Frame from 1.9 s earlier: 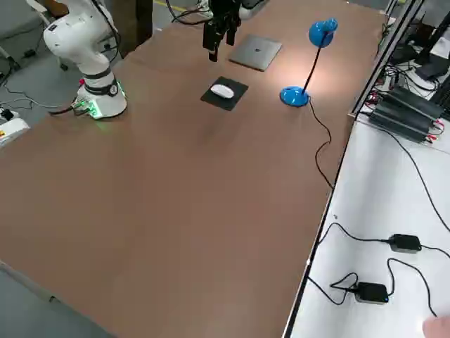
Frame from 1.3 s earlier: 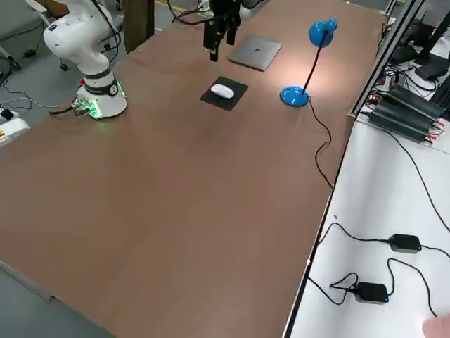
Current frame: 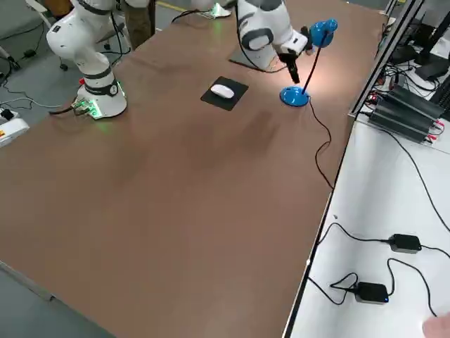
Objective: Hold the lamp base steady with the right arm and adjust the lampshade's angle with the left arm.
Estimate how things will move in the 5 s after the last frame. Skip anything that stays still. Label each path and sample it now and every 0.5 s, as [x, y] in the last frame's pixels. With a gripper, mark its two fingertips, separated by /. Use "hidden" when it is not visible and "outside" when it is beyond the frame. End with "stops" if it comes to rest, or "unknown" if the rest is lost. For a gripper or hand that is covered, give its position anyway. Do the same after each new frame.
left gripper: [297, 83]/[296, 76] [299, 87]/[299, 80] [301, 90]/[303, 84] [303, 94]/[306, 89] stops
right gripper: outside outside outside outside outside [320, 12]/[340, 17] [320, 15]/[340, 20] [319, 19]/[340, 24] [319, 22]/[339, 27] [318, 25]/[338, 30] [318, 27]/[337, 33]

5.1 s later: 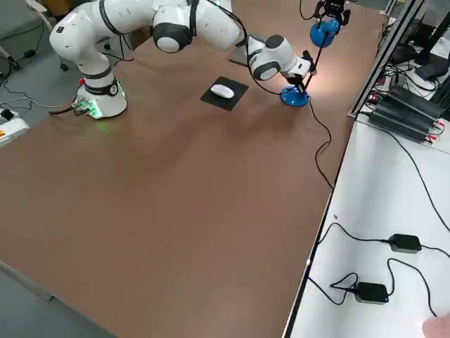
right gripper: [318, 27]/[337, 33] [319, 27]/[336, 33] [321, 27]/[336, 32] [321, 27]/[334, 33] [320, 27]/[332, 33] [320, 27]/[330, 34] [319, 27]/[328, 34] [318, 27]/[326, 34] [317, 27]/[325, 33] [316, 27]/[323, 32] [313, 26]/[320, 30]

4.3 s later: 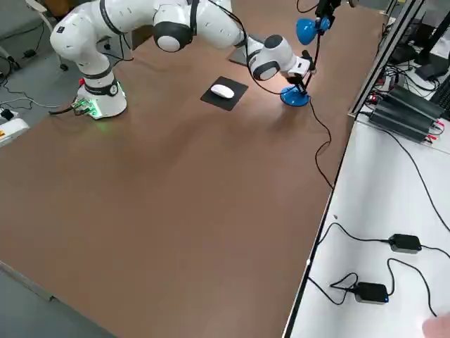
left gripper: [302, 93]/[305, 89] [302, 93]/[305, 89] [302, 93]/[305, 89] [302, 93]/[305, 89] [302, 93]/[305, 89] [304, 95]/[305, 88] [306, 97]/[304, 86] [305, 95]/[302, 84] [303, 92]/[300, 82] [280, 77]/[278, 68] [256, 71]/[262, 61]
right gripper: [317, 27]/[323, 33] [314, 26]/[321, 31] [311, 25]/[319, 29] [309, 23]/[317, 27] outside outside outside outside outside outside outside

